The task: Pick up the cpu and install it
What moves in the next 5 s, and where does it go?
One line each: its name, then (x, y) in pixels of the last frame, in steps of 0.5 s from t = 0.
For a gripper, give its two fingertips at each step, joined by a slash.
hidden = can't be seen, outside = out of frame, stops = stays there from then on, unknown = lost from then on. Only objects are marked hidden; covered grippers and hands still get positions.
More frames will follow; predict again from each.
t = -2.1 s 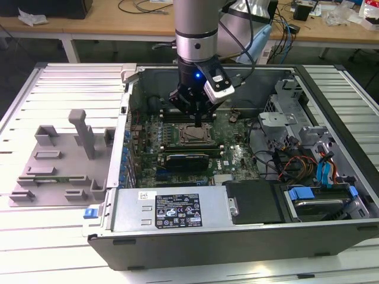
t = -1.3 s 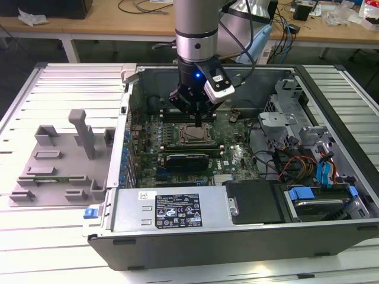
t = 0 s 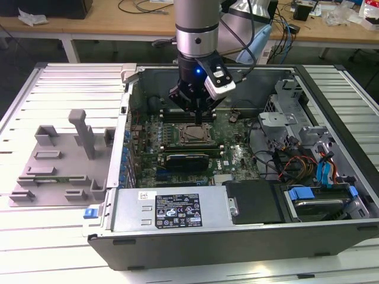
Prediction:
gripper: (199, 123)/(199, 123) (199, 124)/(199, 124) (200, 128)/(199, 128) (200, 130)/(200, 130) (200, 130)/(200, 130) (200, 130)/(200, 130) (199, 131)/(199, 131) (199, 131)/(199, 131) stops

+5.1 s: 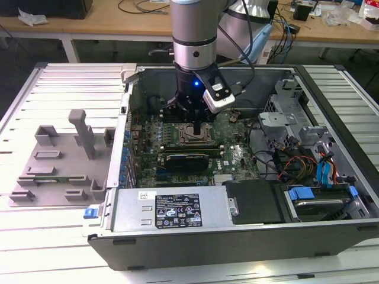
gripper: (198, 133)/(197, 133) (196, 135)/(196, 135) (193, 137)/(193, 137) (193, 138)/(192, 138) (193, 138)/(192, 138) (192, 139)/(192, 139) (192, 139)/(192, 139) (192, 139)/(192, 139) (192, 140)/(192, 140) stops

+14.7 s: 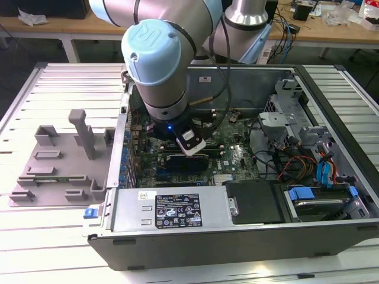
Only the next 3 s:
gripper: (179, 143)/(179, 143) (178, 142)/(178, 142) (178, 135)/(178, 135) (179, 132)/(179, 132) (183, 134)/(183, 134) (189, 133)/(189, 133) (192, 129)/(192, 129)

